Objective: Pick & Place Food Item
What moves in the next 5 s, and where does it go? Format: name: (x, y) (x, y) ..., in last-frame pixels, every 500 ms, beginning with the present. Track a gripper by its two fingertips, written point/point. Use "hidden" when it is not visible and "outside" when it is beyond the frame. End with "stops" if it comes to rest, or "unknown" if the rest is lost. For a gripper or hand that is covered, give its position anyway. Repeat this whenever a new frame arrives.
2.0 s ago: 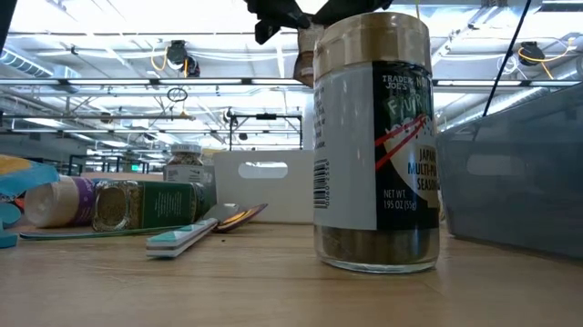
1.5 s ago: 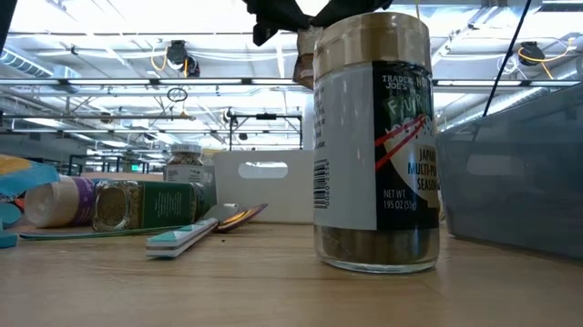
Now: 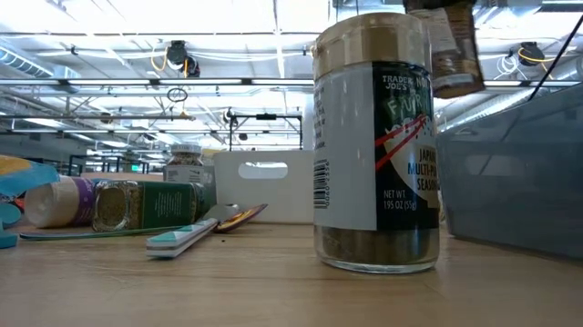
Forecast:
brown snack bag: (443, 44) (475, 38) (506, 42) (531, 89) (509, 126) (492, 151) stops
robot's right gripper: (424, 11)/(424, 11) outside outside (504, 39)/(504, 39) (481, 78)/(481, 78) (462, 105)/(462, 105) (462, 117)/(462, 117) (471, 115)/(468, 116) (473, 93)/(456, 103) outside/(437, 4) outside

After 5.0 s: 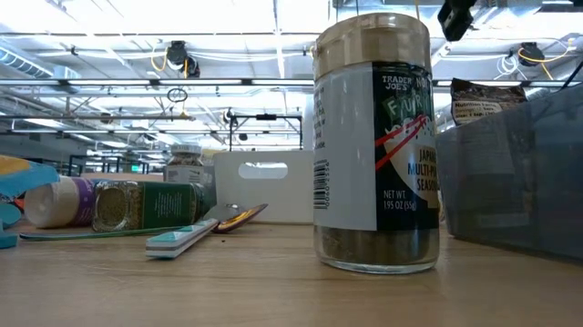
robot's left gripper: outside outside (89, 17)/(101, 2) (107, 97)/(128, 83) (65, 143)/(87, 137) outside outside outside/(7, 175) outside/(26, 190) outside/(18, 203) (1, 212)/(6, 210)
robot's right gripper: outside outside/(376, 22) outside/(351, 27) outside/(353, 26) (361, 8)/(355, 36) stops

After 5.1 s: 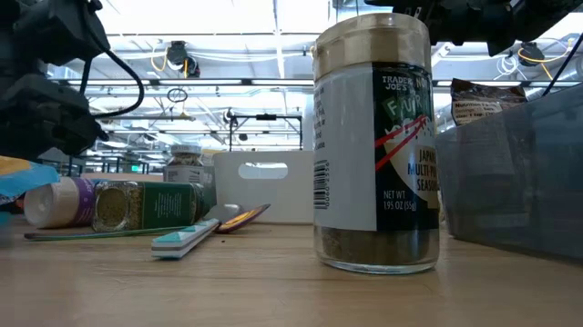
teal plastic spoon: (0, 222) (6, 153) (133, 88) (260, 22) (330, 6) (344, 1) stops
robot's left gripper: outside (20, 154)/(20, 153) (141, 56)/(141, 56) (245, 22)/(245, 22) outside outside outside outside outside outside outside
robot's right gripper: (360, 8)/(355, 36) (360, 8)/(354, 36) outside/(355, 26) outside/(348, 22) outside/(337, 18) outside/(335, 23) (337, 12)/(337, 14) (337, 13)/(337, 13) (337, 14)/(336, 14) (335, 17)/(335, 17) (346, 17)/(346, 17)

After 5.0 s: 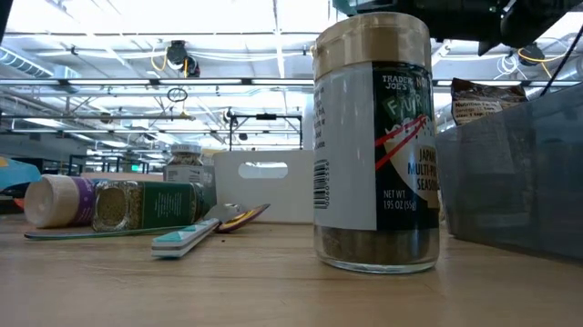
teal plastic spoon: (347, 4) (352, 1) (350, 0) (350, 0) (349, 2) (343, 2) (334, 1) (317, 5) (295, 14) (281, 42) (281, 100)
robot's left gripper: outside outside outside outside outside (355, 0)/outside outside outside outside (292, 54)/(292, 53) (296, 111)/(297, 110)
robot's right gripper: (346, 17)/(346, 17) outside outside outside outside outside outside outside outside outside/(378, 1) outside/(365, 13)

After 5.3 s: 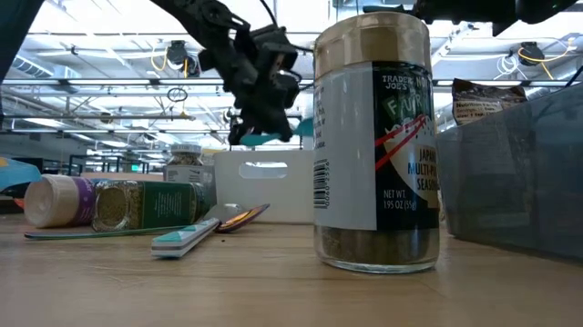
teal plastic spoon: (281, 134) (283, 156) (282, 161) (282, 163) hidden hidden hidden hidden hidden hidden hidden
robot's left gripper: (286, 138)/(287, 137) (285, 159)/(286, 158) (282, 168)/(283, 167) (282, 172)/(283, 170) (284, 173)/(285, 172) (283, 177)/(284, 177) (283, 184)/(284, 183) (281, 185)/(288, 180) (314, 105)/(320, 94) outside outside
robot's right gripper: outside/(362, 13) outside/(362, 14) outside/(361, 15) outside/(361, 15) outside/(361, 15) outside/(361, 17) outside/(361, 19) outside/(361, 19) outside/(361, 20) outside/(361, 20) (348, 17)/(347, 40)

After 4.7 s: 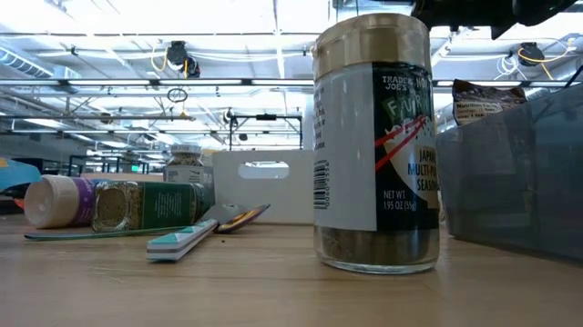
robot's left gripper: outside outside outside outside outside (47, 11)/outside (110, 34)/(110, 8) (150, 69)/(156, 50) (157, 121)/(165, 111) (113, 142)/(123, 135) (119, 166)/(126, 162)
robot's right gripper: (362, 3)/(359, 24) (336, 15)/(334, 40) outside/(305, 4) outside/(305, 5) outside/(304, 10) outside/(304, 12) outside/(304, 14) outside/(304, 24) outside/(314, 25) (335, 24)/(328, 47) (326, 45)/(323, 66)

